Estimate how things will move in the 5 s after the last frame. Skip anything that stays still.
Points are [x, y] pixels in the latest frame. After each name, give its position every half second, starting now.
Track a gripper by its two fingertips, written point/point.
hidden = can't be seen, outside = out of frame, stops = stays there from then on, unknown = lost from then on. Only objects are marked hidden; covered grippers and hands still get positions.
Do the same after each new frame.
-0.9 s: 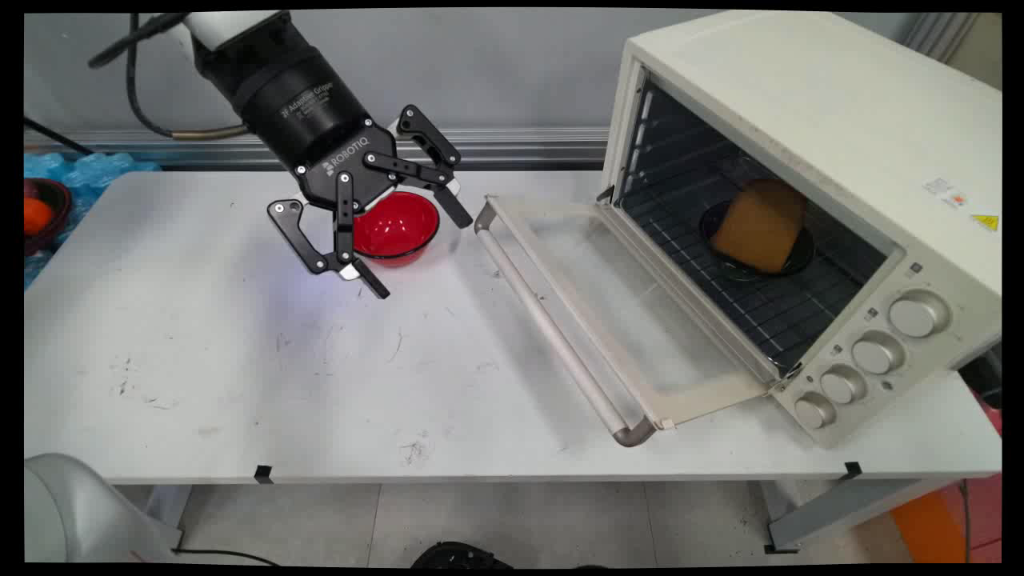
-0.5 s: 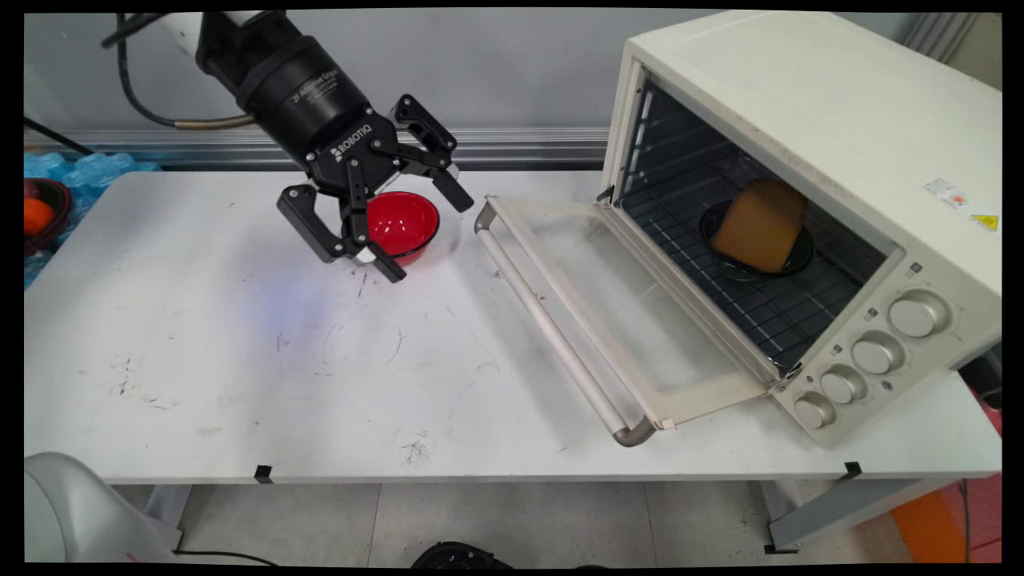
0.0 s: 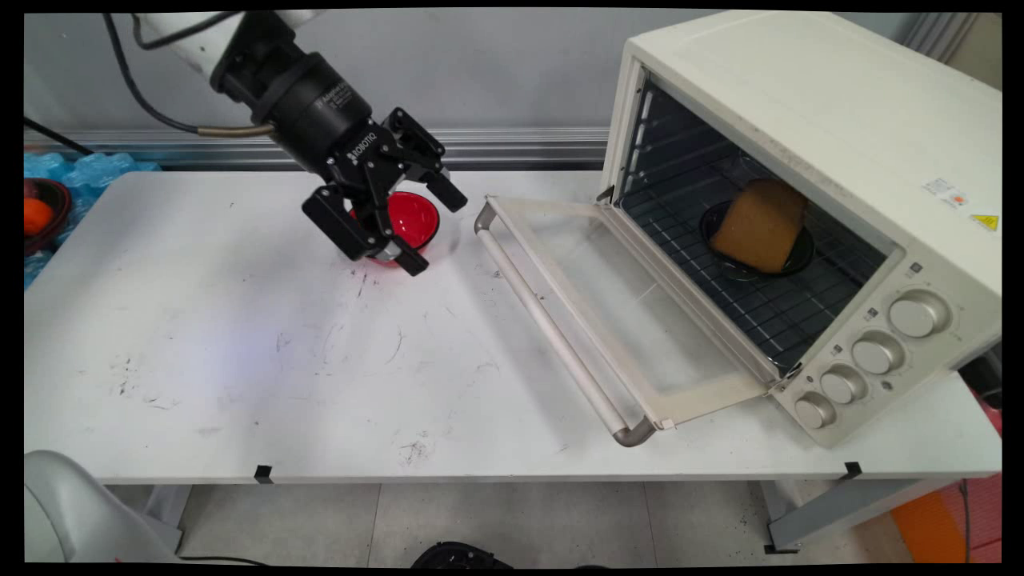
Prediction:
glass oven door: [616, 310] [616, 310] [616, 310] [616, 310] [616, 310] [616, 310] [616, 310] [617, 309] [623, 300] [637, 279] [652, 258]
black robot gripper: [421, 270]/[461, 205] [457, 275]/[464, 218] [477, 284]/[471, 232] [492, 300]/[476, 250] [499, 317]/[482, 267] [514, 324]/[497, 281] [525, 320]/[512, 291] [534, 316]/[525, 298] [546, 306]/[538, 292] [569, 280]/[562, 266] [592, 253]/[586, 240]

